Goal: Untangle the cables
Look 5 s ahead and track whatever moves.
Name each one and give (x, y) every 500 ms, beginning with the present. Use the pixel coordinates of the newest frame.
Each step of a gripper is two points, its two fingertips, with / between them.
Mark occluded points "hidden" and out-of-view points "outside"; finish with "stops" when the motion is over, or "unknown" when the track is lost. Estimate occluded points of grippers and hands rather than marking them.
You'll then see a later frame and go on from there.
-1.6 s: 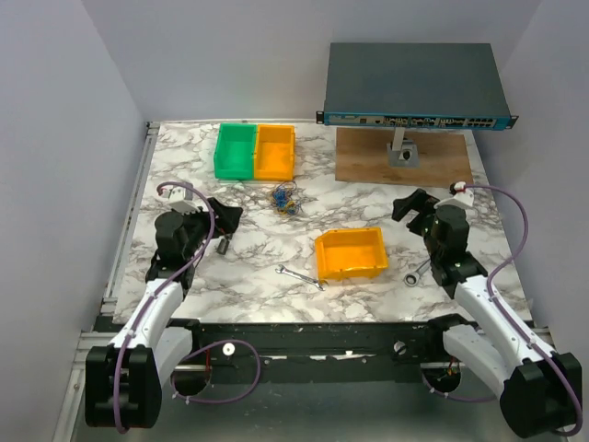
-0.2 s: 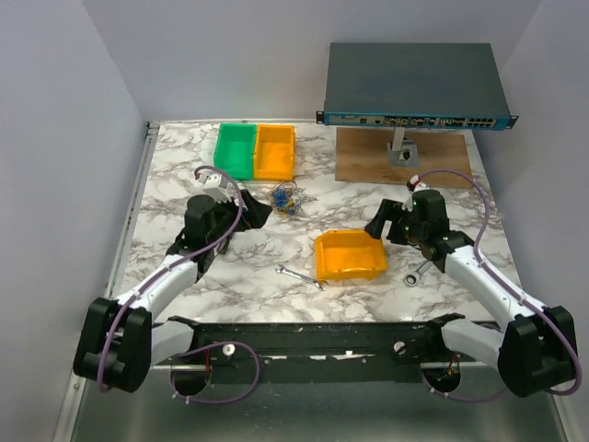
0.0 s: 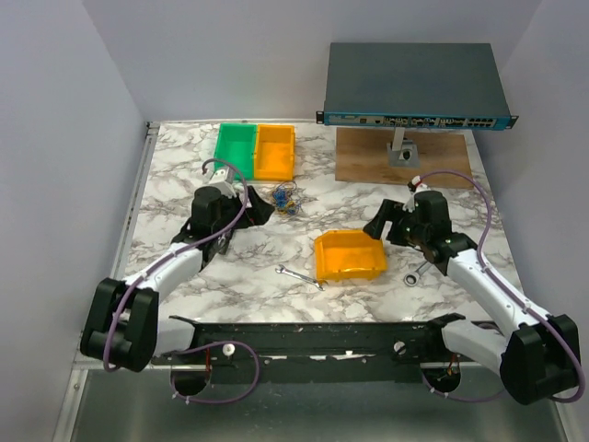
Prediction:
tangle of thin coloured cables: (285, 199) (287, 199) (288, 200) (295, 201) (305, 202) (315, 201) (306, 202) (288, 205) (309, 208) (315, 213) (314, 203)
yellow cable: (286, 204) (286, 205) (286, 206) (293, 206) (303, 206) (314, 205) (309, 206) (296, 212) (312, 210) (318, 214) (323, 206)
yellow plastic bin: (351, 253) (359, 239) (368, 225) stops
robot's left gripper: (249, 209)/(274, 207) (264, 208)/(286, 203) (278, 208)/(294, 204) (294, 209)/(294, 209) (303, 206)/(303, 207) (312, 208)/(312, 208) (289, 204)/(289, 204) (276, 201)/(277, 201) (306, 207)/(306, 207) (309, 209)/(309, 209) (259, 198)/(259, 198)
robot's right gripper: (365, 229)/(388, 234) (379, 237)/(398, 246) (379, 189)/(401, 198) (353, 188)/(377, 190) (312, 226)/(330, 221) (320, 218)/(320, 218) (361, 208)/(361, 208) (328, 218)/(338, 216) (313, 230)/(327, 218) (325, 218)/(325, 218) (362, 207)/(362, 207)

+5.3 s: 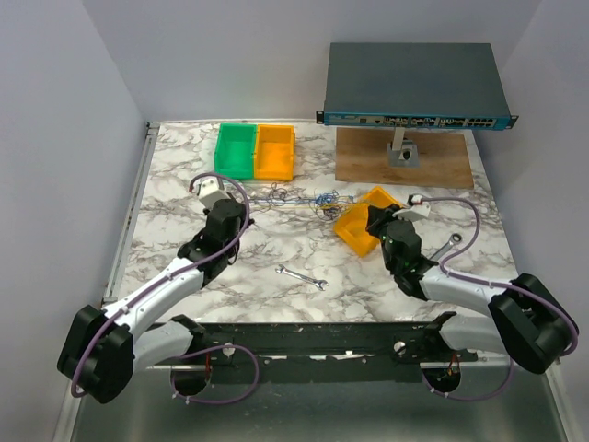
tangle of thin coloured cables: (308, 203) (317, 220) (319, 229) (319, 235) (320, 237) (293, 220) (307, 219) (317, 221) (306, 219) (296, 223) (298, 231)
yellow cable: (319, 207) (328, 219) (329, 225) (331, 229) (336, 222) (303, 207) (315, 207) (325, 205) (320, 212) (312, 222) (306, 233)
robot's left gripper: (241, 205)/(241, 204) (266, 201)/(285, 204) (306, 200)/(324, 206) (323, 223)/(333, 226) (325, 226)/(326, 226) (277, 208)/(277, 208) (296, 206)/(296, 206) (312, 210)/(312, 210) (258, 201)/(259, 201) (269, 201)/(269, 201) (296, 207)/(296, 207)
robot's right gripper: (374, 206)/(374, 206) (345, 213)/(345, 213) (336, 217)/(336, 217) (338, 217)/(338, 216) (357, 209)/(357, 209) (373, 209)/(374, 209) (319, 234)/(335, 223) (326, 227)/(326, 227) (371, 209)/(372, 209) (331, 224)/(347, 218) (322, 230)/(338, 218)

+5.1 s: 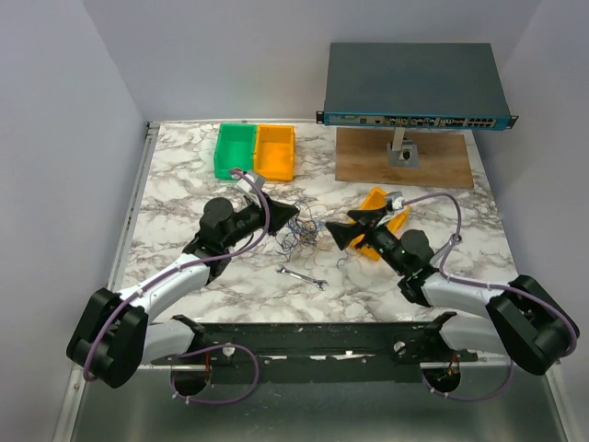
tangle of thin coloured cables: (300, 232) (301, 239) (303, 244) (319, 214) (321, 216) (323, 215) (324, 210) (318, 220) (317, 233) (315, 234) (308, 231)
yellow cable: (306, 234) (310, 243) (314, 249) (324, 226) (325, 225) (325, 221) (322, 212) (326, 224) (319, 232) (317, 235) (312, 228)
robot's left gripper: (297, 207)/(297, 208) (308, 215)/(308, 215) (304, 205)/(313, 214) (300, 204)/(311, 212) (301, 206)/(312, 214) (315, 211)/(316, 211) (294, 199)/(294, 199) (255, 197)/(255, 197) (280, 202)/(280, 202) (274, 197)/(274, 197) (242, 205)/(242, 205)
robot's right gripper: (327, 222)/(348, 211) (314, 233)/(328, 220) (320, 226)/(320, 225) (331, 193)/(332, 193) (332, 192)/(332, 192) (323, 200)/(324, 199) (383, 189)/(383, 189) (417, 196)/(417, 196) (337, 214)/(354, 208) (337, 219)/(364, 216) (379, 207)/(410, 216)

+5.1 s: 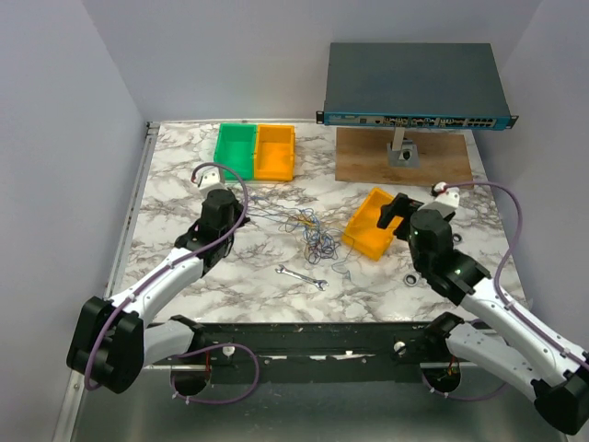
tangle of thin coloured cables: (307, 231) (300, 232) (294, 231) (294, 230) (290, 230) (285, 233) (288, 234) (294, 229) (291, 226) (285, 227) (286, 226)
yellow cable: (311, 227) (308, 230) (325, 241) (345, 250) stops
robot's left gripper: (240, 206)/(240, 206) (229, 209)/(229, 209) (222, 211)/(222, 211) (245, 201)/(245, 201) (249, 202)/(270, 200) (276, 208)/(295, 207) (292, 219)/(292, 219) (260, 208)/(260, 208) (236, 207)/(236, 207) (264, 201)/(264, 201) (268, 201)/(268, 201)
robot's right gripper: (386, 205)/(417, 216) (414, 202)/(443, 221) (441, 199)/(468, 224) (338, 221)/(363, 218) (304, 235)/(321, 230) (299, 239)/(302, 238) (305, 238)/(305, 238) (359, 216)/(359, 216) (360, 217)/(361, 217) (306, 231)/(324, 221) (286, 238)/(304, 230)

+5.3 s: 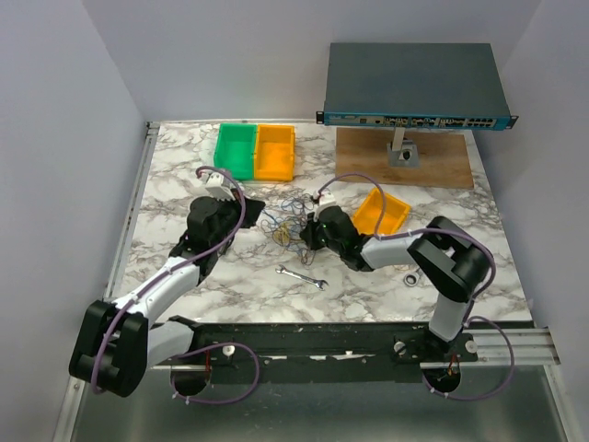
tangle of thin coloured cables: (286, 226) (300, 225) (312, 226) (313, 231) (307, 230) (290, 224) (268, 229) (277, 230) (282, 230) (285, 225) (280, 233)
yellow cable: (348, 250) (342, 243) (338, 238) (338, 240) (336, 238) (329, 230) (316, 238) (311, 241) (311, 240) (332, 232) (403, 193)
robot's left gripper: (262, 201)/(262, 201) (217, 207)/(218, 207) (243, 203)/(264, 201) (305, 208)/(323, 213) (316, 226)/(316, 226) (247, 213)/(247, 213) (227, 209)/(227, 209) (265, 203)/(265, 203) (276, 202)/(276, 202) (242, 204)/(242, 204) (220, 214)/(220, 214)
robot's right gripper: (303, 232)/(303, 232) (364, 214)/(365, 214) (340, 213)/(341, 213) (336, 214)/(337, 214) (346, 213)/(346, 213) (381, 212)/(382, 212) (362, 212)/(367, 213) (301, 240)/(319, 225) (304, 228)/(305, 228) (349, 211)/(350, 211) (424, 188)/(425, 188)

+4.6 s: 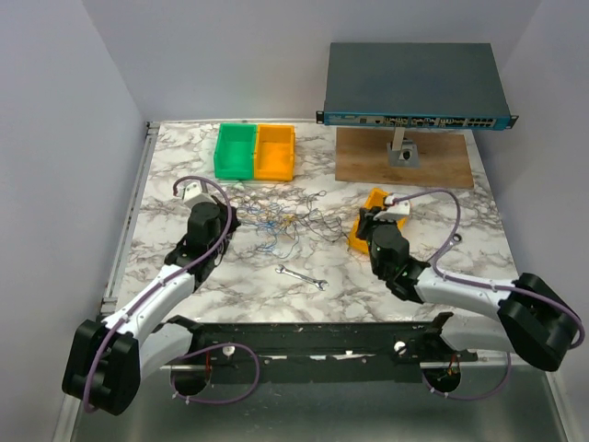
tangle of thin coloured cables: (285, 224) (279, 236) stops
yellow cable: (337, 230) (420, 184) (408, 152) (401, 137) (405, 112) (394, 111) (397, 96) (388, 109) (393, 138) (398, 138) (402, 132)
robot's left gripper: (232, 208)/(232, 208) (219, 213)/(219, 213) (237, 203)/(237, 203) (244, 201)/(244, 201) (245, 202)/(246, 202) (247, 202)/(247, 202) stops
robot's right gripper: (364, 208)/(365, 208) (438, 176)/(438, 176) (438, 123)/(438, 123) (428, 101)/(429, 101) (428, 54)/(429, 54) (405, 80)/(406, 80) (437, 11)/(437, 12) (408, 74)/(408, 74) (410, 127)/(411, 127) (454, 43)/(454, 43) (424, 96)/(424, 96)

